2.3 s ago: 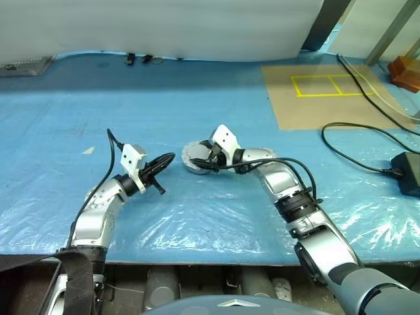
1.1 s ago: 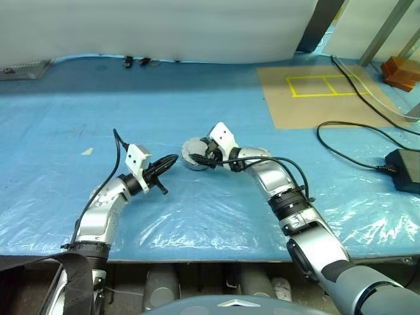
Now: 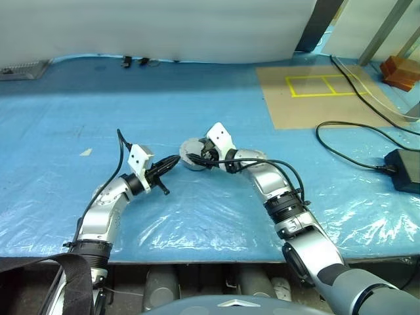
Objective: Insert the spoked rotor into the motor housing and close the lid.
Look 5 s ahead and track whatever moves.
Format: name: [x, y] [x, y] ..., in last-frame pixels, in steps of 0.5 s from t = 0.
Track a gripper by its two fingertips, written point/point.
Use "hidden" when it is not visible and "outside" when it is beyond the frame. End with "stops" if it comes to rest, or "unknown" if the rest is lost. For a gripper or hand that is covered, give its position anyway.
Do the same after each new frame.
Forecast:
round silver motor housing with lid: [196, 154] [197, 158] [198, 162] [198, 165] [198, 165] [199, 165] [200, 165] [200, 165] [200, 165] [198, 165] [195, 164]
left gripper: [180, 157]/[178, 156] [181, 155]/[179, 154] [185, 156]/[183, 155] [190, 158]/[188, 157] [192, 158]/[190, 156] [196, 158]/[194, 156] [200, 158]/[198, 156] [200, 158]/[198, 157] [200, 159]/[198, 157] [198, 158]/[196, 156] [195, 155]/[193, 154]
right gripper: [186, 155]/[198, 140] [188, 160]/[199, 144] [189, 166]/[199, 148] [189, 169]/[198, 150] [189, 170]/[198, 150] [188, 172]/[199, 150] [191, 171]/[204, 149] [205, 166]/[219, 151] [207, 169]/[220, 163] [197, 167]/[203, 170] [201, 162]/[204, 169]

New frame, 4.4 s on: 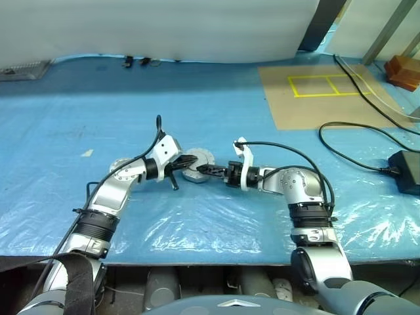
round silver motor housing with lid: [198, 165] [196, 164] [199, 152] [204, 137] [207, 125] [202, 124] [194, 128] [193, 128] [184, 129] [139, 125] [107, 135]
left gripper: [198, 158]/[196, 156] [196, 156]/[194, 155] [190, 147]/[188, 148] [184, 138]/[182, 140] [186, 127]/[184, 134] [191, 119]/[188, 129] [197, 116]/[194, 128] [197, 118]/[194, 126] [186, 118]/[183, 127] [137, 114]/[137, 123] [105, 125]/[108, 133]
right gripper: [196, 168]/[203, 171] [199, 161]/[204, 169] [207, 151]/[209, 157] [214, 136]/[214, 143] [218, 124]/[218, 131] [214, 125]/[215, 132] [207, 129]/[209, 136] [208, 127]/[210, 135] [212, 118]/[214, 130] stops

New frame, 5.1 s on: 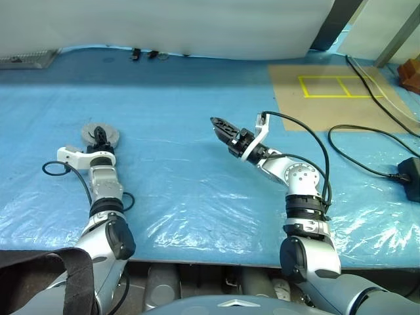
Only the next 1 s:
left gripper: [98, 127]/[102, 135] [96, 124]/[100, 136] [88, 114]/[97, 135]
right gripper: [211, 117]/[213, 127] [208, 122]/[211, 129] [205, 134]/[207, 137]

